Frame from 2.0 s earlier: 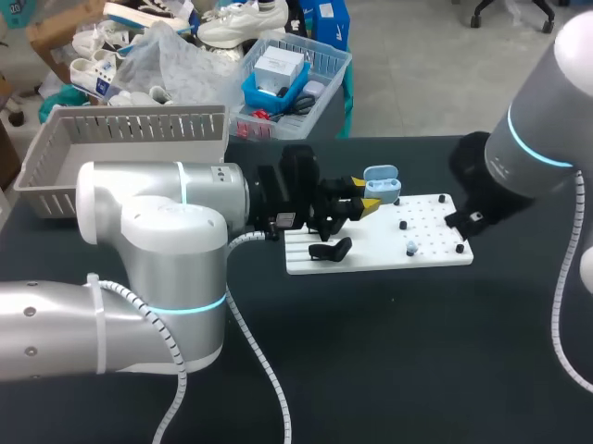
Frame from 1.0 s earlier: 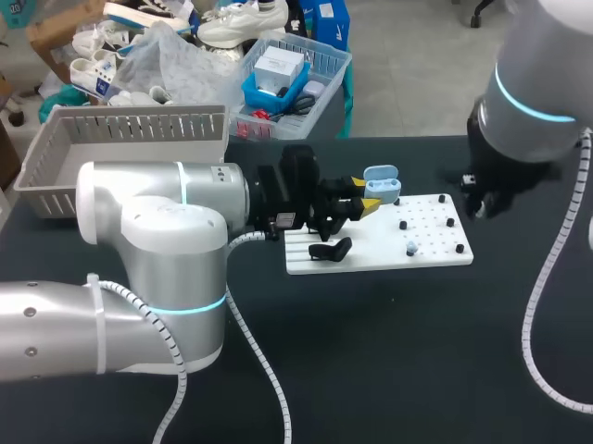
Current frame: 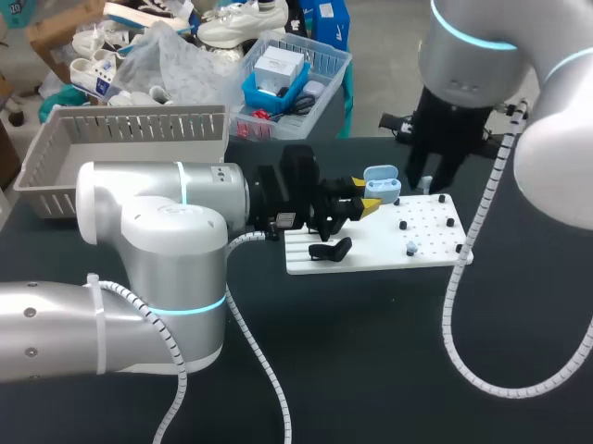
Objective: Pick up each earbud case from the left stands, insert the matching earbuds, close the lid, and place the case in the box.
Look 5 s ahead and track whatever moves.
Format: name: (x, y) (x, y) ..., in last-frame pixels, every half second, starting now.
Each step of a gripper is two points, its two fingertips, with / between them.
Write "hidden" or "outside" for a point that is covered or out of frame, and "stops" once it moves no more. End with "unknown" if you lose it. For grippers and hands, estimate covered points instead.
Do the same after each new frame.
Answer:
light blue earbud: (425, 184) (407, 167) (399, 164) (398, 168) (397, 170) (397, 173) (396, 174) (395, 175) (394, 176) (393, 179) (390, 184)
robot's right gripper: (423, 188)/(433, 191) (404, 167)/(414, 170) (396, 165)/(406, 168) (396, 170)/(405, 173) (394, 174)/(403, 178) (394, 174)/(403, 177) (393, 175)/(402, 178) (392, 176)/(401, 179) (391, 178)/(400, 182) (389, 180)/(399, 184) (385, 175)/(408, 184)

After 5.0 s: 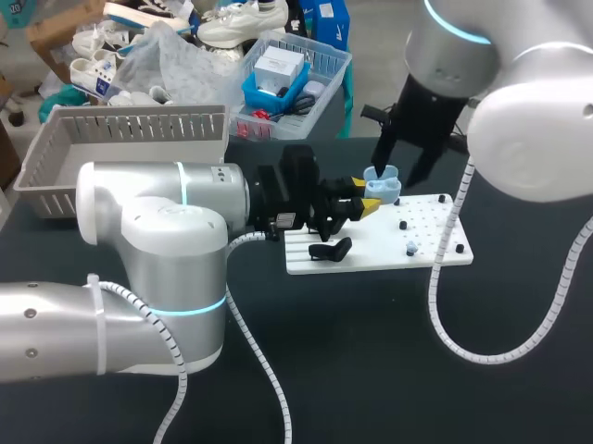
light blue earbud case: (382, 185) (382, 185) (382, 185) (382, 185) (382, 185) (381, 185) (378, 181) (370, 173) stops
light blue earbud: (390, 184) (390, 184) (390, 184) (390, 184) (390, 184) (390, 184) (387, 180) (379, 171) stops
robot's left gripper: (373, 191)/(379, 203) (373, 191)/(379, 203) (373, 191)/(379, 203) (373, 191)/(379, 203) (373, 191)/(379, 203) (373, 191)/(379, 203) (367, 188)/(373, 200) (362, 180)/(367, 191) (361, 176)/(366, 187) stops
robot's right gripper: (385, 175)/(408, 184) (400, 196)/(429, 205) (419, 239)/(448, 248) (414, 250)/(440, 259) (409, 250)/(434, 259) (408, 251)/(432, 259) (408, 251)/(430, 259) (409, 254)/(430, 262) stops

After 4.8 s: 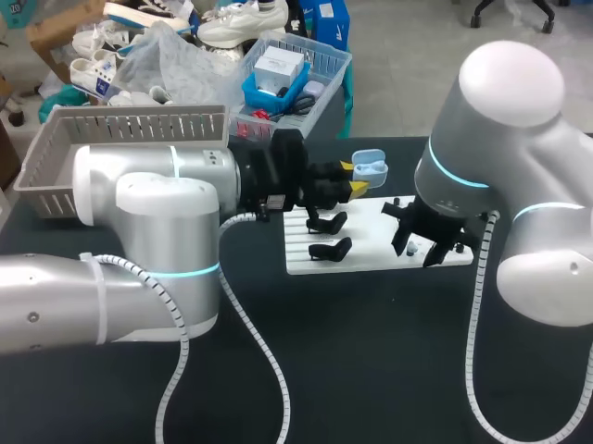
robot's right gripper: (404, 254)/(426, 263) (406, 253)/(426, 262) (405, 254)/(423, 262) (406, 253)/(421, 259) (405, 253)/(419, 259) (408, 254)/(417, 258) (409, 255)/(416, 258) (412, 252)/(419, 255) (412, 255)/(420, 258) (416, 259)/(424, 261) (427, 274)/(436, 274)

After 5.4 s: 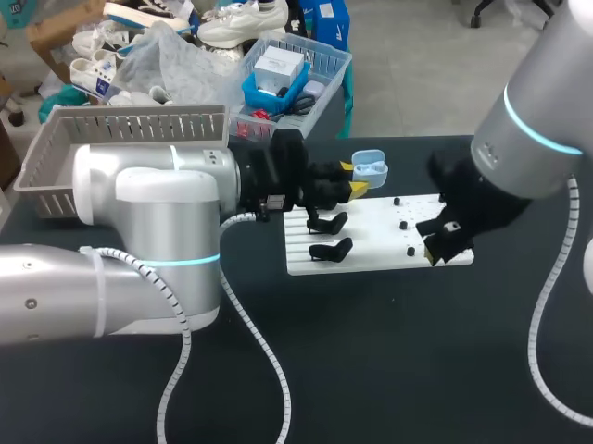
light blue earbud: hidden (425, 216) (415, 187) (400, 162) (384, 150) (377, 153) (371, 155) (365, 157) (363, 160) stops
robot's right gripper: (434, 262)/(442, 260) (436, 226)/(444, 223) (433, 195)/(439, 193) (410, 171)/(416, 169) (396, 158)/(401, 155) (385, 160)/(390, 157) (382, 157)/(387, 154) (374, 161)/(379, 158) stops

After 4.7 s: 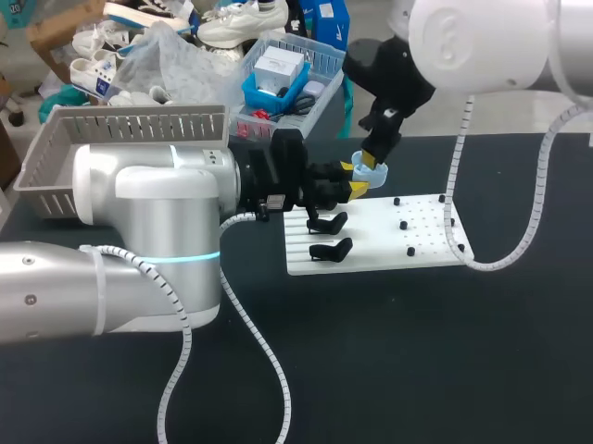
robot's right gripper: (371, 164)/(376, 161) (372, 165)/(377, 162) (367, 168)/(372, 164) (368, 168)/(373, 164) (369, 170)/(374, 166) (369, 170)/(374, 167) (367, 171)/(376, 165) (368, 154)/(379, 147) (362, 135)/(374, 130) (364, 141)/(379, 136) (368, 148)/(383, 143)

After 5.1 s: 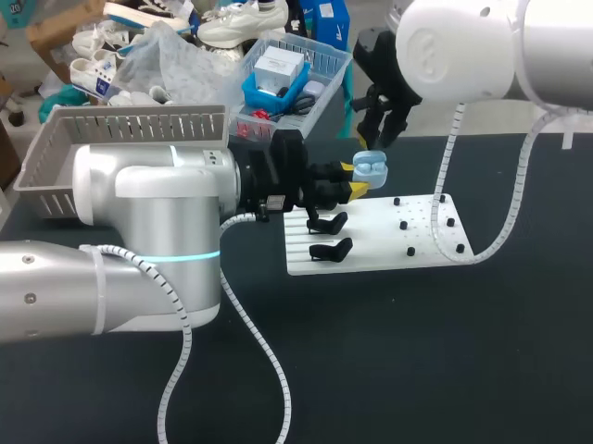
light blue earbud case: (370, 170) (370, 172) (370, 173) (369, 172) (350, 166) (308, 154) (270, 144) (230, 141) (205, 146) (192, 142) (185, 134)
robot's left gripper: (361, 176)/(366, 187) (361, 175)/(366, 187) (361, 175)/(366, 186) (361, 175)/(366, 186) (345, 170)/(350, 181) (301, 157)/(307, 167) (260, 149)/(266, 158) (221, 143)/(228, 150) (195, 150)/(204, 157) (184, 149)/(193, 156) (177, 139)/(185, 145)
robot's right gripper: (369, 148)/(383, 144) (370, 149)/(384, 144) (378, 143)/(393, 139) (402, 149)/(421, 147) (418, 175)/(436, 175) (429, 185)/(446, 184) (435, 191)/(451, 190) (437, 186)/(454, 185) (443, 187)/(461, 187) stops

